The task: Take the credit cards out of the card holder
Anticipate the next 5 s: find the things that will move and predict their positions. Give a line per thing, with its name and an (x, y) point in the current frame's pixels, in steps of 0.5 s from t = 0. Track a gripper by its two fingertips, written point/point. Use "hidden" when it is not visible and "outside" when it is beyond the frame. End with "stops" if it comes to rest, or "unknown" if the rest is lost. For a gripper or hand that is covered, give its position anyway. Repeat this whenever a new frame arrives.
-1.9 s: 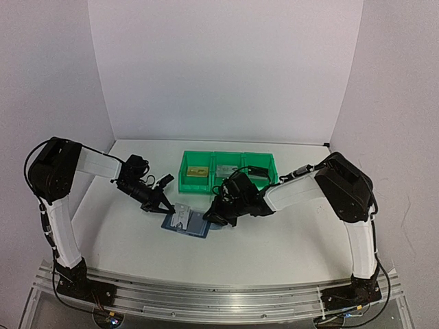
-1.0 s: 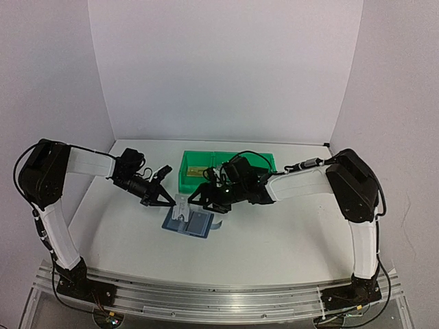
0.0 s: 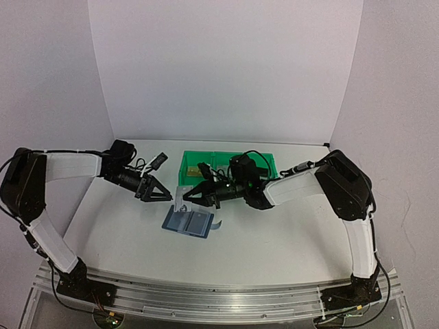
silver credit card: (183, 199) (181, 197) (178, 199) (177, 201) (185, 199) (219, 158) (226, 167) (226, 170) hidden hidden hidden
robot's left gripper: (169, 194)/(171, 198) (164, 203)/(161, 219) (169, 190)/(168, 197) (169, 198)/(169, 198) (173, 203)/(173, 203) (216, 152)/(216, 153) (225, 161)/(225, 162) (224, 165)/(224, 165) (224, 168)/(224, 168) (224, 169)/(224, 172) (226, 171)/(226, 176)
robot's right gripper: (185, 197)/(185, 197) (183, 197)/(183, 197) (178, 198)/(178, 198) (176, 200)/(176, 200) (184, 186)/(188, 194) (264, 141)/(276, 151) (274, 159)/(286, 166) (274, 163)/(286, 170) (273, 164)/(285, 172) (273, 170)/(285, 177) (275, 171)/(287, 179)

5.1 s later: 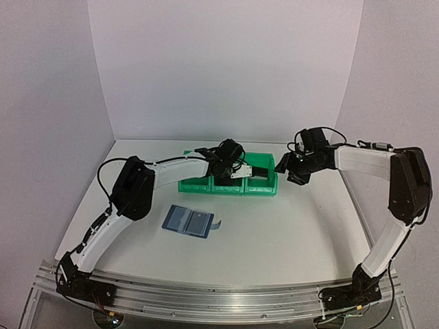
black credit card: hidden hidden hidden hidden hidden hidden (193, 221) (192, 222) (189, 222) (185, 223) (183, 223)
blue card holder: (188, 221) (188, 221) (188, 221) (188, 221) (188, 221) (188, 221) (187, 222) (186, 222) (185, 223) (182, 224) (180, 225)
robot's left gripper: (228, 171)/(227, 180) (232, 146)/(236, 162) (192, 134)/(199, 152) (164, 208)/(166, 227) (164, 215)/(165, 234) (164, 212)/(163, 228) (172, 224)/(170, 239) (174, 226)/(172, 241) (173, 226)/(171, 240) (172, 225)/(170, 239) (167, 213)/(166, 228)
robot's right gripper: (275, 170)/(287, 178) (274, 165)/(286, 172) (265, 158)/(277, 165) (211, 199)/(224, 203) (196, 220)/(206, 222) (197, 217)/(206, 218) (193, 214)/(200, 215) (191, 216)/(199, 216) (190, 216)/(197, 217) (184, 215)/(193, 216) (186, 219)/(194, 220)

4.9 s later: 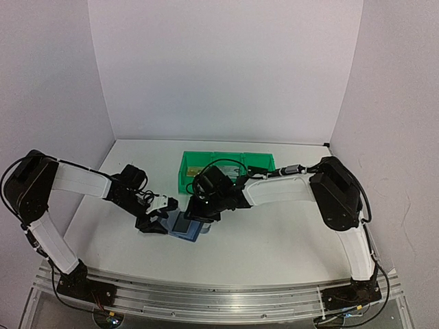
robot's left gripper: (168, 218)/(166, 233) (172, 203)/(171, 215) (179, 203)/(178, 213) (175, 204)/(177, 208) (179, 209)/(180, 212) (175, 208)/(179, 211) (178, 223)/(184, 223) (176, 219)/(183, 219) (176, 219)/(183, 219) (179, 219)/(183, 218) (182, 220)/(182, 219)
robot's right gripper: (185, 217)/(193, 219) (186, 220)/(194, 221) (176, 211)/(181, 212) (168, 209)/(172, 210) (183, 205)/(188, 207) (194, 209)/(203, 212) (194, 222)/(201, 224) stops

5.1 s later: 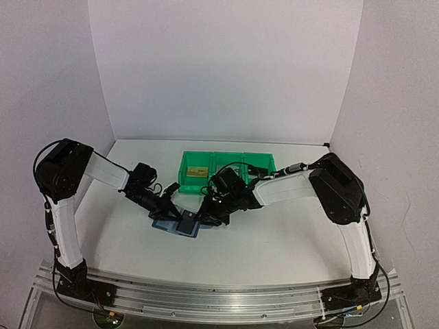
black credit card: (187, 222) (182, 222) (174, 219) (166, 213) (165, 205) (167, 193) (169, 182) (169, 183) (171, 187) (177, 198) (179, 200)
robot's left gripper: (182, 219)/(182, 219) (176, 219)/(177, 219) (169, 217)/(169, 217) (160, 209)/(160, 209) (160, 201)/(160, 201) (161, 189)/(161, 189) (162, 178)/(162, 178) (163, 179)/(163, 179) (162, 182)/(162, 178) (172, 185)/(163, 194) (173, 190)/(169, 194)
robot's right gripper: (195, 220)/(201, 223) (195, 220)/(200, 223) (195, 220)/(200, 223) (194, 219)/(199, 222) (192, 213)/(201, 217) (178, 198)/(189, 203) (174, 191)/(180, 197) (171, 181)/(173, 184) (174, 193)/(174, 193) (181, 202)/(181, 202) (183, 203)/(183, 203)

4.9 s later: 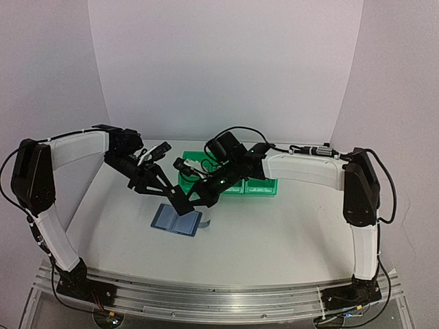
black credit card: (180, 201) (177, 197) (178, 181) hidden hidden hidden hidden hidden hidden hidden hidden
robot's left gripper: (173, 189)/(168, 193) (172, 191)/(171, 191) (172, 176)/(172, 176) (173, 172)/(173, 171) (174, 171)/(174, 170) (175, 171)/(175, 171) (175, 171)/(175, 171) (169, 182)/(176, 164) (159, 172)/(166, 160) (158, 170)/(166, 163) (159, 172)/(167, 165)
robot's right gripper: (184, 205)/(184, 205) (182, 202)/(182, 202) (193, 170)/(204, 159) (174, 179)/(183, 164) (174, 181)/(180, 169) (180, 178)/(182, 172) (182, 175)/(182, 175) (197, 175)/(197, 175) (243, 142)/(243, 142) (254, 159)/(254, 159) (255, 163)/(255, 163)

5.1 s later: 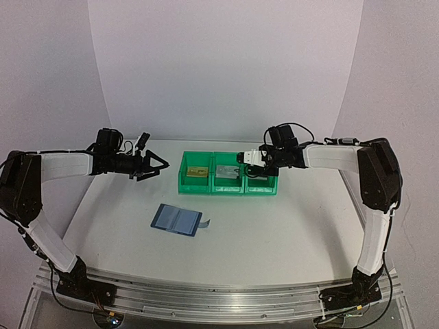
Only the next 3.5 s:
robot's left gripper: (159, 172)/(167, 165) (159, 172)/(167, 165) (159, 174)/(168, 166) (159, 174)/(168, 167) (159, 175)/(168, 167) (159, 173)/(168, 166) (145, 170)/(158, 163) (99, 190)/(121, 184)
robot's right gripper: (256, 163)/(256, 163) (258, 163)/(258, 163) (258, 169)/(258, 169) (256, 171)/(256, 169) (256, 176)/(255, 164) (252, 166)/(254, 151) (277, 131)/(292, 126) (332, 169)/(348, 176)

